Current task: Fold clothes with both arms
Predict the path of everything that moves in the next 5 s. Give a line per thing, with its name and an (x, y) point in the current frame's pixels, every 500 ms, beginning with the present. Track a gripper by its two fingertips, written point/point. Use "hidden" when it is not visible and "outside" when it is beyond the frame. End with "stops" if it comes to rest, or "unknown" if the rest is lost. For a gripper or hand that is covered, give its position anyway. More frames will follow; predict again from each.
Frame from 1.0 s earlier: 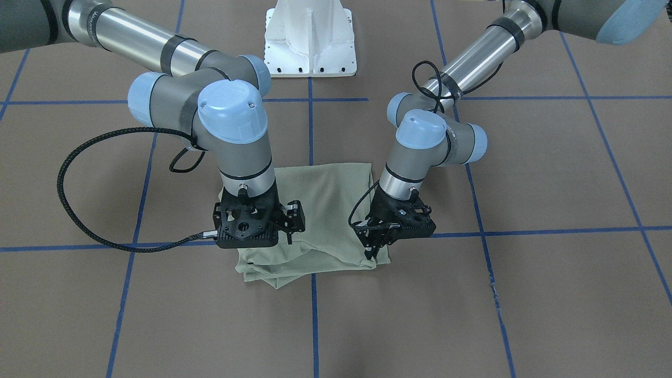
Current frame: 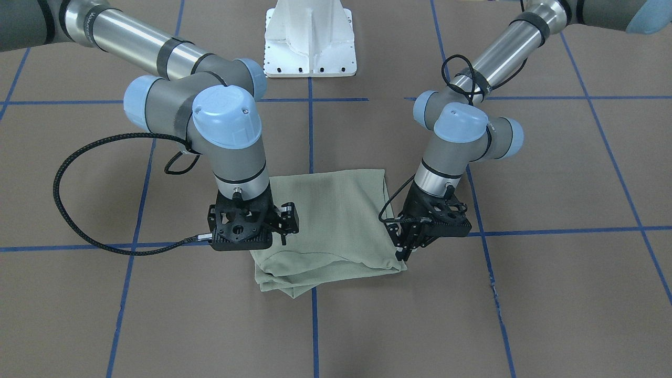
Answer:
robot's left gripper: (402, 258)/(400, 258) (468, 220)/(433, 212) (591, 176)/(543, 162) outside/(643, 127) outside/(668, 113) outside/(669, 104) outside/(671, 104) outside outside outside outside
robot's right gripper: (282, 242)/(237, 243) (215, 233)/(167, 239) (23, 198)/outside outside outside outside outside outside outside stops

